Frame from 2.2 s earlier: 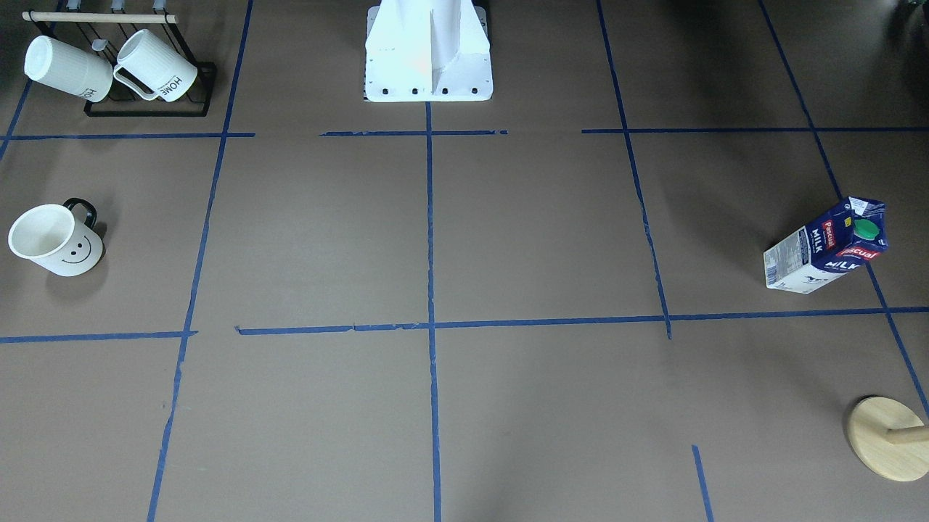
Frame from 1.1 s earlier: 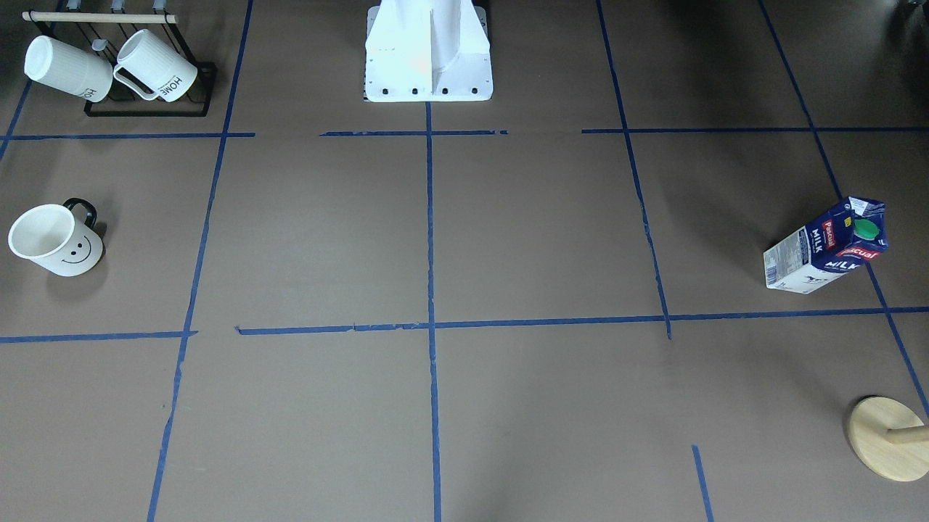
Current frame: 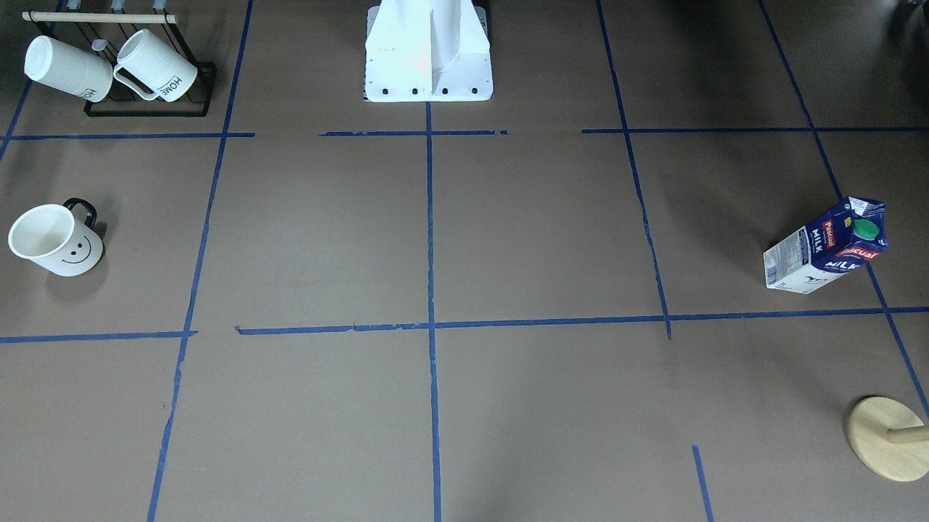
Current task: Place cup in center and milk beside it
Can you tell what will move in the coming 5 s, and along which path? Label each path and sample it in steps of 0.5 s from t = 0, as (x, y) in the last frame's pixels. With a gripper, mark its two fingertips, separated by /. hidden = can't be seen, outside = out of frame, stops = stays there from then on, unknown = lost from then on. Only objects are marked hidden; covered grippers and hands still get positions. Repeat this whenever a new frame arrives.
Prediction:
white smiley mug with black handle: (57, 238) (57, 238) (57, 238) (57, 238) (57, 238) (59, 238) (93, 238) (169, 235) (244, 231) (328, 239) (409, 265)
robot's right gripper: outside outside (10, 221)/outside (32, 236)/outside (45, 236)/outside (47, 238)/(9, 238) (38, 234)/(35, 234) (33, 223)/(29, 223) (138, 232)/(134, 232) (318, 232)/(314, 231) (389, 262)/(386, 261)

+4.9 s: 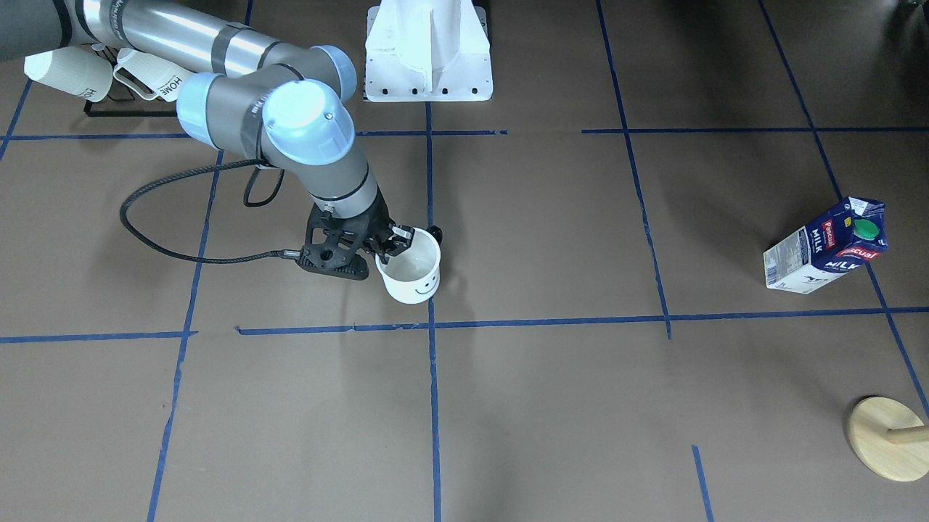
robot's left gripper: outside outside outside outside outside/(901, 180) (912, 210)/(858, 203) (900, 225)/(847, 220) (876, 233)/(824, 227) (862, 237)/(813, 232) (856, 236)/(819, 232) (873, 227)/(851, 226)
robot's right gripper: (386, 258)/(382, 257) (389, 268)/(385, 267) (401, 264)/(376, 259) (398, 262)/(344, 253) (337, 243)/(279, 238) (295, 242)/(234, 237) (281, 239)/(219, 235) (260, 242)/(197, 237) (247, 241)/(185, 236) stops

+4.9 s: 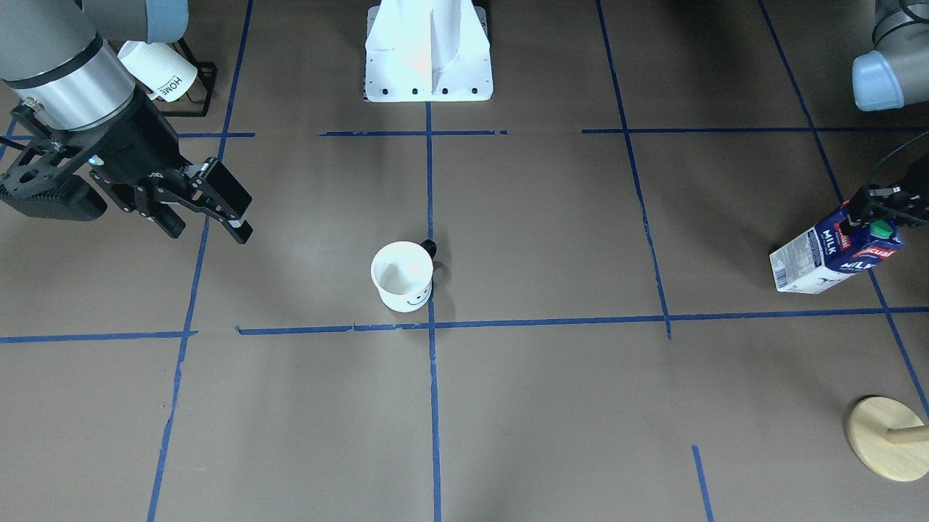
blue and white milk carton: (836, 248) (762, 232) (687, 216) (595, 231) (521, 250) (489, 258) (475, 258) (468, 253) stops
robot's left gripper: (869, 232)/(847, 230) (868, 212)/(843, 211) (735, 195)/(708, 196) (597, 211)/(571, 213) (520, 236)/(496, 237) (493, 248)/(468, 249) (480, 242)/(456, 243) (480, 243)/(449, 243) (494, 240)/(435, 242) (502, 214)/(439, 214) (604, 191)/(539, 189)
robot's right gripper: (246, 238)/(184, 233) (204, 239)/(139, 237) (92, 236)/(22, 242) outside outside outside outside outside outside outside outside

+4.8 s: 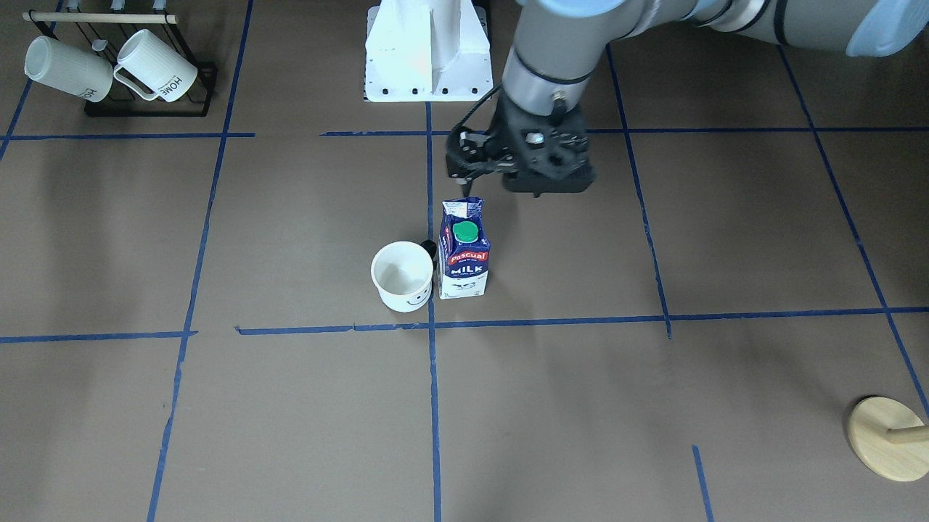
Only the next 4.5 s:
robot's left gripper: (533, 196)/(468, 196) (693, 194)/(629, 189) (872, 195)/(810, 188) outside outside stops

